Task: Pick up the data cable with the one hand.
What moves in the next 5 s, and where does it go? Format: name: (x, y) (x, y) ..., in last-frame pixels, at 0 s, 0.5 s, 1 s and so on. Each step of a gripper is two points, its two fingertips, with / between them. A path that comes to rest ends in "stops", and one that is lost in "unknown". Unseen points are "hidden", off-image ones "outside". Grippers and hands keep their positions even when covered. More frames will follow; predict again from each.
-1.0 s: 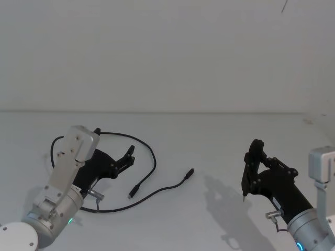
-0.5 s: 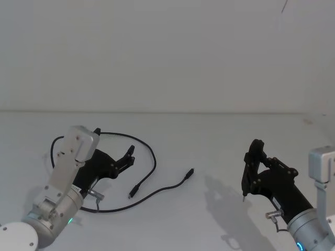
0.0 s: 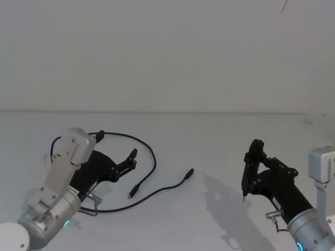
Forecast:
black electric screwdriver: (252, 167) (252, 167) (252, 167) (252, 167) (252, 166) (252, 165) (252, 165) (252, 167) (243, 157) (234, 146) (224, 137)
left gripper: (103, 131)/(136, 149) (117, 150)/(146, 172) (133, 172)/(156, 198) (145, 180)/(165, 205) (157, 180)/(175, 201) (162, 184)/(174, 197) (165, 188)/(170, 195) (163, 189)/(165, 194) (160, 188)/(162, 194) stops
right gripper: (247, 155)/(259, 151) (247, 155)/(259, 151) (247, 155)/(259, 151) (247, 155)/(259, 151) (247, 153)/(259, 149) (247, 153)/(259, 148) (247, 153)/(259, 148) (247, 155)/(259, 150) (240, 144)/(252, 141) (231, 134)/(243, 130) (221, 123)/(234, 120)

